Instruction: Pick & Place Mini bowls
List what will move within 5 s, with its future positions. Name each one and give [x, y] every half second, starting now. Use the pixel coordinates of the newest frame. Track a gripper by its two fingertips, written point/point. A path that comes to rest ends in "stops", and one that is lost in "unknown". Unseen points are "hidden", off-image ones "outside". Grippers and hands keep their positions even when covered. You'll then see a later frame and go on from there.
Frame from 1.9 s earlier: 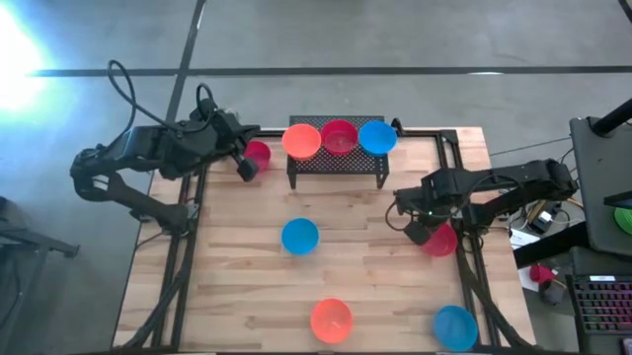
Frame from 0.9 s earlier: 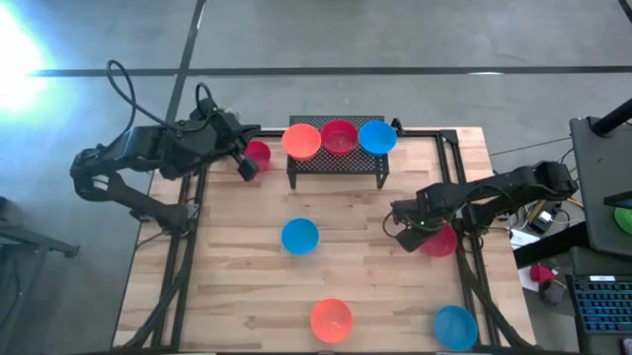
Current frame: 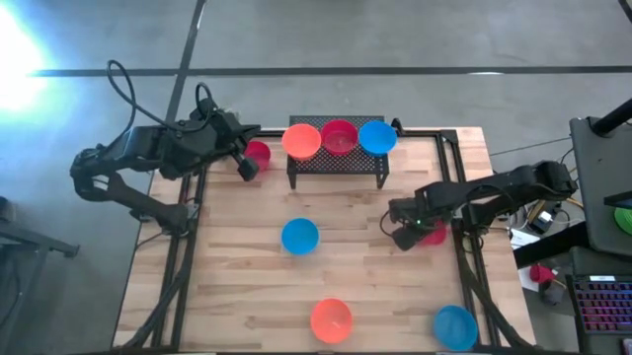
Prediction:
crimson mini bowl: [429, 229] [425, 200] [397, 158] [363, 144] [342, 131] [343, 128] [343, 131] stops
robot's right gripper: [415, 239]/[415, 239] [411, 211]/[411, 211] [390, 179]/[390, 179] [365, 148]/[365, 148] [346, 146]/[346, 146] [347, 143]/[347, 143] [348, 146]/[348, 146] [347, 146]/[347, 146] [346, 145]/[346, 145] [346, 147]/[345, 144] [344, 143]/[343, 136]

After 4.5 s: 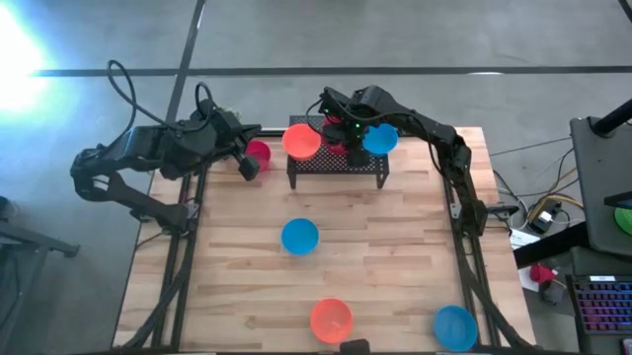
robot's left gripper: [260, 127]/[260, 127] [260, 127]/[260, 127] [259, 128]/[259, 128] [259, 132]/[259, 132] [256, 137]/[256, 137] stops
robot's right gripper: [346, 147]/[345, 144] [344, 143]/[343, 136] [361, 143]/[361, 142] [375, 174]/[375, 174] [382, 221]/[382, 221] [426, 268]/[426, 268] [449, 296]/[449, 296] [449, 302]/[449, 301] [450, 303]/[449, 299] [443, 313]/[441, 303] [447, 313]/[444, 303]

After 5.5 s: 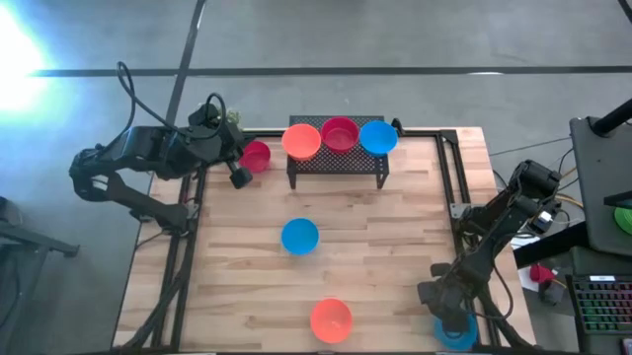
blue mini bowl: [455, 327] [437, 330] [414, 321] [393, 260] [386, 181] [397, 131] [383, 114] [380, 120] [378, 125] [380, 130] [381, 132]
robot's right gripper: [444, 313]/[442, 307] [440, 315]/[440, 315] [420, 310]/[420, 310] [403, 248]/[403, 248] [400, 175]/[400, 175] [410, 128]/[410, 128] [397, 107]/[397, 107] [393, 114]/[393, 114] [390, 115]/[390, 115] [393, 121]/[393, 121] [393, 120]/[394, 120]

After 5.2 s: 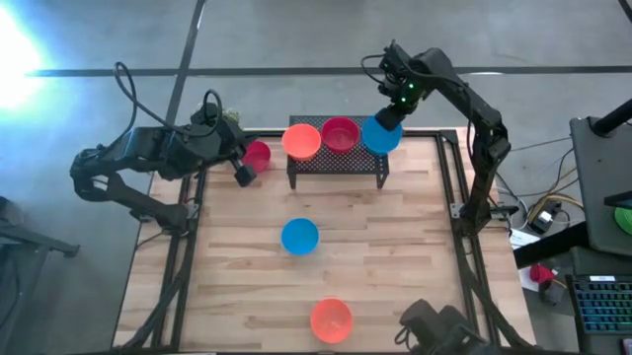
robot's left gripper: [258, 134]/[258, 134] [258, 134]/[258, 134] [258, 134]/[258, 134] [258, 134]/[258, 134] [258, 134]/[258, 134] [258, 134]/[258, 134] [258, 134]/[258, 134] [258, 134]/[258, 134] [255, 137]/[255, 137] [239, 141]/[239, 141] [245, 156]/[245, 156]
robot's right gripper: [392, 122]/[394, 119] [388, 115]/[394, 110] [404, 95]/[406, 93] [402, 117]/[402, 117] [396, 121]/[396, 121] [395, 106]/[395, 106] [390, 122]/[391, 122] [390, 122]/[390, 122] [400, 109]/[400, 109] [403, 132]/[403, 131] [414, 128]/[414, 128]

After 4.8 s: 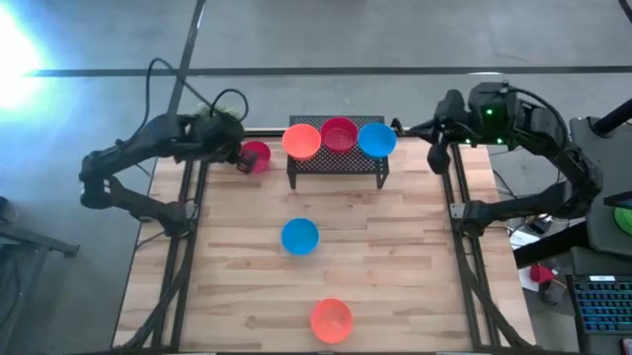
robot's left gripper: [240, 148]/[240, 148] [245, 161]/[246, 162] [247, 161]/[253, 165] [250, 167]/[254, 172] [253, 164]/[256, 170] [255, 164]/[258, 170] [256, 166]/[259, 172] [257, 170]/[258, 170] [258, 171]/[258, 171] [258, 171]/[258, 171] [261, 167]/[261, 167]

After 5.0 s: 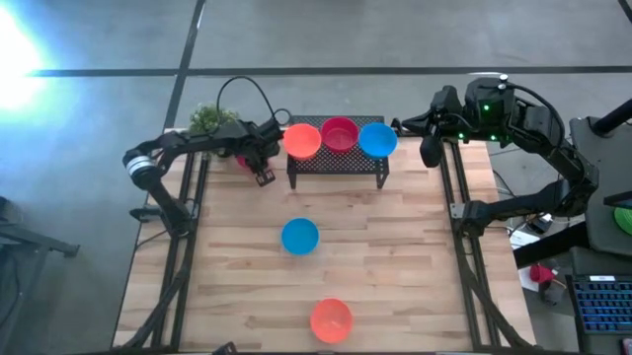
crimson mini bowl: [252, 154] [253, 157] [257, 166] [263, 182] [273, 184] [287, 166] [293, 150] [295, 150] [299, 151] [301, 148] [302, 146]
robot's left gripper: [261, 167]/[261, 167] [258, 169]/[258, 169] [261, 177]/[261, 177] [264, 201]/[264, 201] [270, 206]/[270, 206] [284, 186]/[284, 186] [288, 165]/[288, 165] [289, 167]/[289, 167] [292, 166]/[292, 166] [293, 164]/[293, 164] [295, 160]/[295, 160]
robot's right gripper: [401, 124]/[401, 124] [401, 124]/[401, 124] [401, 125]/[401, 124] [401, 125]/[401, 125] [396, 127]/[396, 127] [373, 140]/[373, 140] [343, 147]/[343, 147] [328, 147]/[328, 146] [322, 151]/[325, 141] [318, 145]/[323, 135] [317, 139]/[322, 131]

